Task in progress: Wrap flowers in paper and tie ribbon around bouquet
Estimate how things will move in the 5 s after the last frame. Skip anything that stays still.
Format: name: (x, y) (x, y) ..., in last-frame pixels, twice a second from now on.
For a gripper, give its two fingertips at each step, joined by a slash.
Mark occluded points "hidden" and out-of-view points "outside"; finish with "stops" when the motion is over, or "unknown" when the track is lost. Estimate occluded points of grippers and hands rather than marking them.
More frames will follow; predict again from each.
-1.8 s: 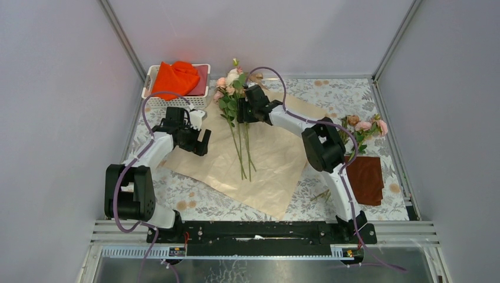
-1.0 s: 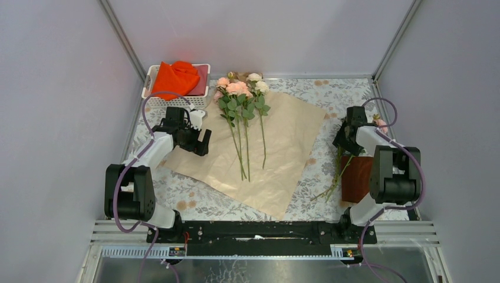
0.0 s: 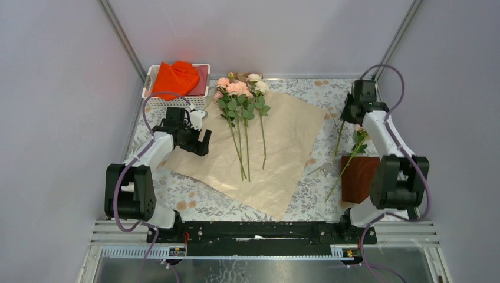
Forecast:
dusty brown rose stem: (345, 119) (267, 98) (251, 117) stops
pink rose spray: (360, 147) (360, 147) (360, 147) (360, 147) (359, 144) (331, 83) (244, 117) stops
robot's left gripper: (190, 143)/(207, 151) (189, 143)/(207, 150) (189, 143)/(207, 150) (189, 143)/(206, 150) (189, 143)/(206, 150) (187, 143)/(205, 150) (167, 145)/(186, 148) (168, 150)/(187, 154) (238, 168)/(238, 190) (231, 182)/(221, 202) (229, 176)/(227, 187)
robot's right gripper: (344, 118)/(344, 118) (260, 103)/(260, 103) (262, 120)/(278, 119) (350, 134)/(368, 144) (360, 137)/(362, 138) (333, 91)/(333, 91) (237, 104)/(244, 103) (261, 116)/(279, 111) (277, 143)/(293, 141) (278, 161)/(293, 162) (275, 161)/(289, 162)

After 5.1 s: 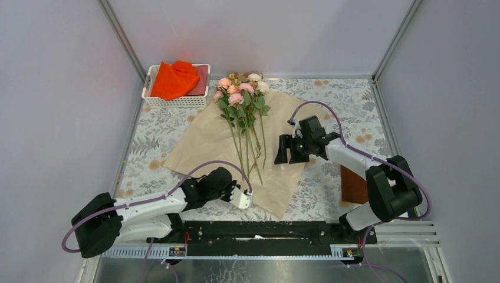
tan and orange wrapping paper: (248, 149) (247, 145) (244, 138) (241, 138) stops
robot's left gripper: (229, 182)/(229, 183) (229, 175)/(229, 175) (218, 162)/(218, 162) (212, 163)/(212, 163) (208, 167)/(208, 167) (212, 159)/(217, 178) (228, 168)/(230, 185) (233, 176)/(233, 176) (233, 174)/(233, 174) (231, 162)/(231, 162) (231, 163)/(231, 163)
robot's right gripper: (275, 162)/(289, 162) (273, 156)/(284, 147) (275, 176)/(279, 159) (263, 191)/(265, 171) (262, 181)/(262, 181) (253, 173)/(253, 173) (255, 176)/(255, 176) (254, 178)/(259, 175) (264, 158)/(264, 158) (266, 177)/(266, 177) (269, 168)/(279, 164)

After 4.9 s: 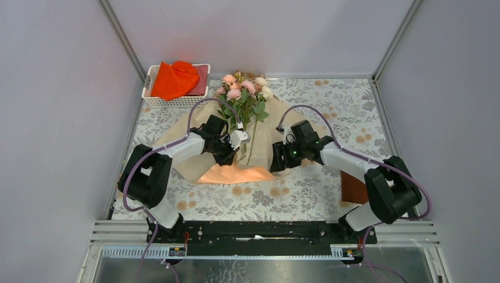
robot's left gripper: (231, 163)/(231, 163) (231, 162)/(231, 162) (221, 144)/(229, 153) (228, 164)/(232, 174) (223, 169)/(226, 178) (223, 168)/(226, 178) (219, 164)/(224, 176) (212, 154)/(222, 169) (227, 164)/(230, 169) (227, 178)/(227, 178) (224, 191)/(224, 191)
robot's right gripper: (271, 170)/(280, 167) (264, 177)/(269, 173) (270, 180)/(270, 180) (269, 179)/(270, 179) (274, 177)/(276, 177) (290, 173)/(293, 172) (275, 178)/(283, 174) (273, 179)/(276, 177) (272, 181)/(276, 179) (275, 174)/(275, 174) (276, 185)/(276, 185)

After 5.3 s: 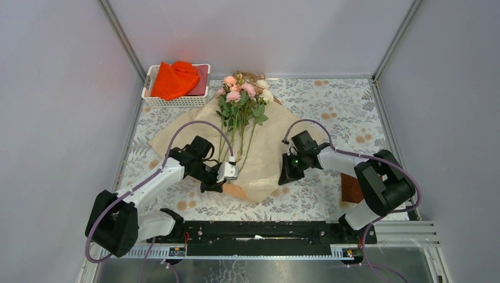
robot's left gripper: (223, 192)/(223, 192) (223, 171)/(223, 171) (223, 165)/(223, 165) (220, 166)/(220, 166) (209, 153)/(217, 161) (219, 171)/(221, 176) (208, 174)/(210, 178) (185, 181)/(187, 185) (182, 164)/(183, 166) (200, 159)/(200, 160) (217, 159)/(218, 161)
robot's right gripper: (279, 183)/(279, 183) (262, 172)/(269, 167) (256, 181)/(265, 176) (262, 180)/(263, 180) stops

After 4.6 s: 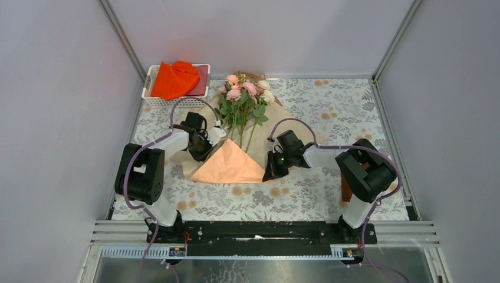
peach rose spray: (223, 113) (228, 114) (229, 114) stops
robot's left gripper: (204, 158)/(205, 159) (216, 158)/(217, 161) (213, 147)/(214, 148) (221, 150)/(222, 152) (227, 150)/(229, 153) (212, 127)/(219, 136) (220, 156)/(229, 167) (230, 167)/(230, 167) stops
robot's right gripper: (264, 180)/(264, 180) (265, 180)/(265, 180) (265, 180)/(265, 180) (266, 180)/(266, 180) (269, 181)/(269, 181) (270, 181)/(270, 181) (272, 181)/(272, 181) (277, 182)/(277, 182) (290, 176)/(300, 176) (281, 181)/(294, 188) (286, 177)/(291, 181)

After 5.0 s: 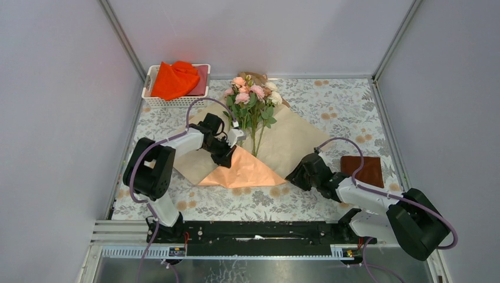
tan and orange wrapping paper: (245, 141) (245, 141) (245, 141) (245, 141) (242, 140) (229, 141) (227, 141) (225, 141) stops
white rose stem: (266, 120) (266, 120) (266, 120) (266, 120) (266, 119) (260, 117) (258, 117) (256, 117) (256, 117) (254, 118) (252, 119)
dusty brown rose stem: (254, 118) (254, 118) (254, 118) (254, 118) (254, 117) (252, 117) (250, 117) (248, 117) (248, 117) (246, 118) (243, 119)
pink rose spray: (251, 120) (251, 120) (251, 120) (251, 120) (251, 119) (249, 118) (247, 119) (245, 119) (245, 120) (242, 121) (239, 122)
robot's left gripper: (230, 166)/(230, 166) (231, 166)/(231, 166) (231, 166)/(231, 166) (231, 166)/(231, 166) (233, 165)/(233, 165) (234, 163)/(234, 163) (235, 163)/(235, 163) (214, 135)/(223, 141) (219, 133)/(230, 136) (232, 127)/(232, 128) (218, 137)/(218, 137)
robot's right gripper: (287, 177)/(291, 180) (281, 178)/(294, 184) (273, 179)/(287, 185) (288, 179)/(288, 179) (287, 164)/(287, 164) (255, 161)/(255, 161) (236, 171)/(236, 171) (237, 176)/(237, 176) (237, 176)/(237, 176) (237, 176)/(237, 176) (232, 184)/(237, 179)

